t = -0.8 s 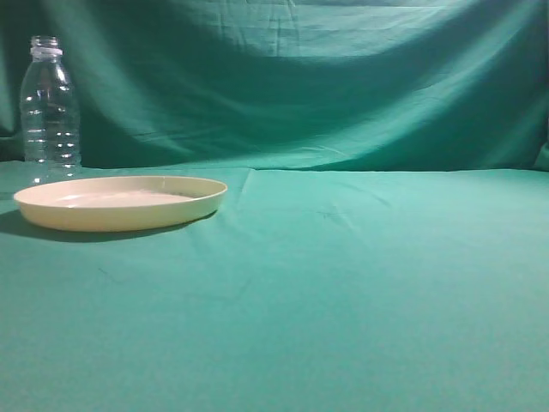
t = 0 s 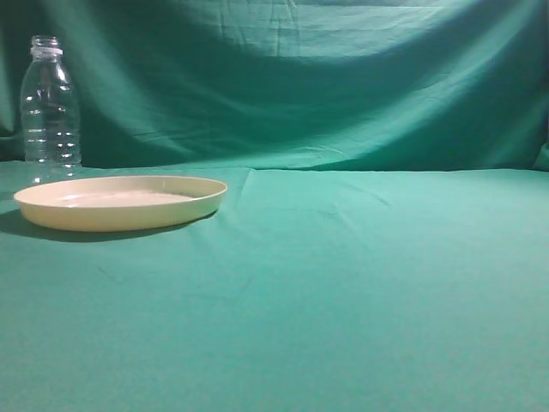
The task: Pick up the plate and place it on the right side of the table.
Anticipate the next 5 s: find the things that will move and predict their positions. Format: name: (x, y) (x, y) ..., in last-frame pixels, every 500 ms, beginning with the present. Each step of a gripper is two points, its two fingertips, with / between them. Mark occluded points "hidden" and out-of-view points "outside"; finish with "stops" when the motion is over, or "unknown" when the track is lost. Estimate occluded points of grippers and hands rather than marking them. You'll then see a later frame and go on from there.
cream round plate: (121, 203) (121, 203) (121, 203) (121, 203) (121, 203) (121, 203) (121, 203) (139, 204) (279, 169) (440, 156) (500, 194)
black robot gripper: outside outside outside outside (279, 89)/(294, 91) (206, 153)/(255, 155) (193, 190)/(236, 193) (226, 193)/(245, 188) (354, 141)/(368, 134) (498, 109)/(512, 101) outside

